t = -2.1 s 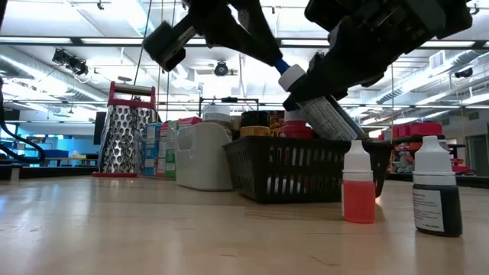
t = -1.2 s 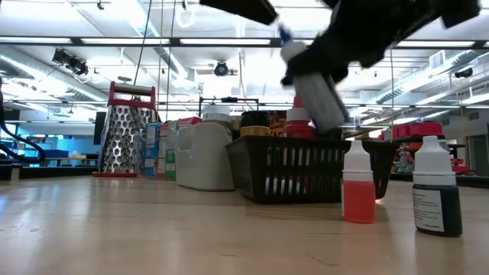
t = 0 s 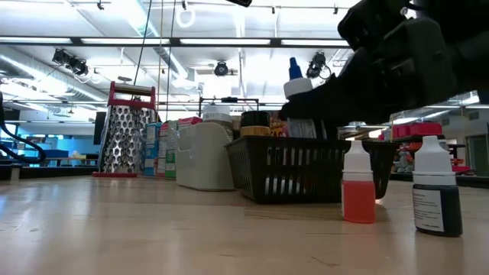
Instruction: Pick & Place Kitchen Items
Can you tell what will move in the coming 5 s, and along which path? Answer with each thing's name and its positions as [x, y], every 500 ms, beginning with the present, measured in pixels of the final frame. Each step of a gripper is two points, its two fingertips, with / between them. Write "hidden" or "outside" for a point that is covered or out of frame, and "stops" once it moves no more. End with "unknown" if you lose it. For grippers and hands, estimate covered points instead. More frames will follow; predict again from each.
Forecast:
blue-capped squeeze bottle: [303, 121] [300, 138] [307, 139] [307, 139] [315, 141] [325, 145] [334, 148] [326, 158] [313, 171] [312, 171] [308, 172]
red-capped squeeze bottle: hidden hidden [295, 143] [295, 143] [306, 144] [320, 146] [333, 147] [336, 150] [336, 154] [334, 153] [324, 151]
black-capped squeeze bottle: [327, 145] hidden [325, 145] [325, 145] [341, 146] [361, 147] [381, 148] [386, 146] [388, 143] [380, 144] [357, 145]
black plastic basket: [309, 170] [309, 170] [309, 170] [309, 170] [316, 170] [326, 170] [336, 170] [338, 170] [338, 170] [337, 170] [333, 170]
robot's left gripper: [250, 4]/[250, 1] [250, 4]/[250, 1] [250, 4]/[250, 1] [250, 5]/[250, 1] outside outside outside outside [253, 2]/outside stops
robot's right gripper: [286, 110]/[282, 114] [281, 130]/[277, 133] [282, 92]/[276, 102] outside [483, 74]/[390, 110] [461, 106]/[391, 129] [449, 92]/[388, 114] outside/[390, 14] [421, 76]/[393, 90] [414, 115]/[386, 111] [372, 106]/[369, 105]

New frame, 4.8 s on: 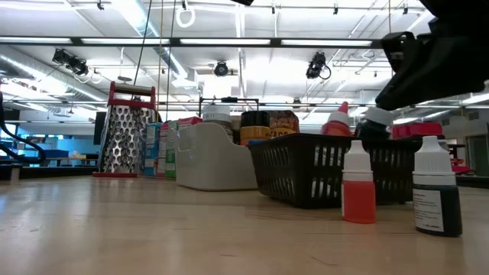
red-capped squeeze bottle: [331, 151] [313, 150] [313, 150] [313, 150] [311, 149] [309, 147] [313, 144] stops
black-capped squeeze bottle: [367, 145] [343, 145] [343, 146] [342, 146] [341, 146] [336, 146] stops
black plastic basket: [336, 170] [328, 170] stops
robot's left gripper: [252, 3]/outside [252, 3]/outside [252, 3]/outside [252, 3]/[254, 0] [252, 3]/outside [252, 3]/[255, 0] [252, 3]/[254, 0] [251, 1]/outside [273, 35]/[271, 28] [274, 93]/[272, 93] [269, 149]/[267, 153]
robot's right gripper: [385, 106]/[381, 104] [355, 105]/[345, 106] [317, 96]/[313, 96] [319, 86]/[315, 88] [320, 114]/[316, 113] [306, 111]/[302, 110] [299, 89]/[294, 89] outside/[290, 14] [328, 2]/[313, 20] [348, 32]/[331, 46] [347, 30]/[329, 43]

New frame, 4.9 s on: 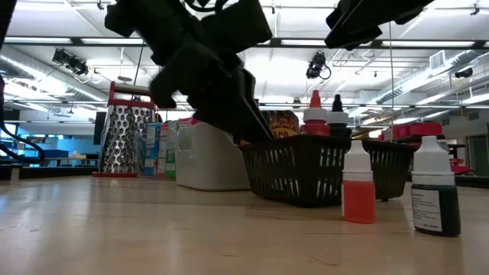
blue-capped squeeze bottle: [303, 172] [299, 173] [296, 174] [295, 175] [290, 177] [286, 178] [281, 178] [280, 178] [264, 171] [253, 161] [269, 149]
red-capped squeeze bottle: [315, 144] [309, 144] [305, 144] [305, 143] [302, 143] [298, 142] [295, 142] [294, 142] [290, 134] [289, 130] [302, 138]
black-capped squeeze bottle: [337, 145] [333, 145] [330, 145] [329, 145] [327, 144] [325, 144] [324, 143] [324, 143] [320, 139] [317, 136] [321, 140]
black plastic basket: [327, 170] [320, 170] [316, 170] [315, 170] [312, 170] [308, 170] [304, 169] [303, 169] [287, 165] [274, 162] [285, 165]
robot's left gripper: [270, 145]/[268, 149] [263, 146]/[258, 150] [266, 138]/[259, 142] [280, 132]/[270, 137] [276, 149]/[260, 157] [257, 124]/[238, 123] [262, 156]/[243, 162] [261, 156]/[247, 160] [259, 182]/[232, 191] [266, 162]/[245, 168] [272, 128]/[252, 136]
robot's right gripper: [347, 30]/[330, 44] [345, 27]/[328, 41] [344, 25]/[327, 39] [344, 25]/[326, 39] [344, 24]/[326, 37] [344, 24]/[325, 37] [343, 23]/[325, 36] [343, 21]/[325, 34] stops

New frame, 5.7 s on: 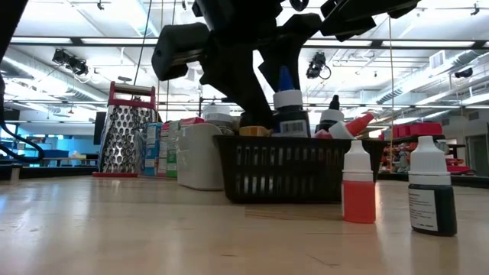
red-capped squeeze bottle: [319, 149] [319, 149] [319, 149] [319, 149] [319, 149] [314, 150] [307, 152] [303, 150] [309, 134] [311, 120] [301, 127]
robot's left gripper: [298, 115]/[274, 126] [306, 102]/[278, 120] [284, 43]/[271, 56] [245, 12]/[239, 10] [226, 41]/[224, 35] [224, 40]/[220, 32] [224, 40]/[220, 32] [224, 40]/[220, 32] [226, 36]/[222, 28] [226, 35]/[221, 25] [226, 34]/[220, 24]
robot's right gripper: [344, 17]/[324, 31] [344, 17]/[324, 31] [345, 19]/[325, 33] [379, 63]/[353, 67] [380, 93]/[356, 90] [364, 128]/[341, 120] [340, 127]/[332, 122] [330, 121]/[326, 119] [323, 87]/[318, 86] [314, 66]/[309, 67] [303, 79]/[299, 80]

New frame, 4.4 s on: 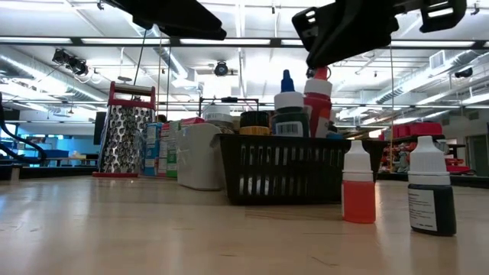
red-capped squeeze bottle: [313, 118] [303, 126] [294, 133] [287, 139] stops
small dark dropper bottle with white cap: [432, 188] [432, 188] [432, 188] [432, 188] [432, 188] [435, 188] [438, 188] [422, 137] [393, 52] [366, 105] hidden
robot's left gripper: [226, 36]/[222, 27] [226, 34]/[221, 24] [226, 34]/[220, 24] [226, 33]/[219, 21] [226, 33]/[219, 21] [226, 32]/[221, 18] [227, 31]/[223, 13] stops
robot's right gripper: [318, 65]/[313, 66] [304, 80]/[300, 81] [294, 72]/[286, 73] [285, 52]/[272, 56] outside [470, 14]/[381, 55] [457, 184]/[387, 187] [424, 145]/[397, 149] [379, 31]/[362, 38] [346, 101]/[335, 103] [346, 97]/[326, 100]

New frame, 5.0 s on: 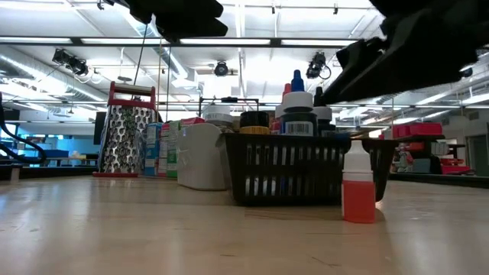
small pink-red dropper bottle with white cap: hidden hidden hidden hidden hidden hidden hidden hidden [247, 145] [251, 160] [255, 175]
robot's left gripper: [227, 31]/[223, 13] [223, 22]/outside [128, 76]/[92, 36] [90, 118]/[10, 96] [33, 172]/outside [45, 201]/outside [81, 182]/[58, 182] [242, 99]/[238, 96] [252, 127]/[245, 124] [260, 126]/[253, 123] [260, 126]/[253, 123]
robot's right gripper: [346, 97]/[326, 100] outside outside outside outside outside outside outside outside outside outside

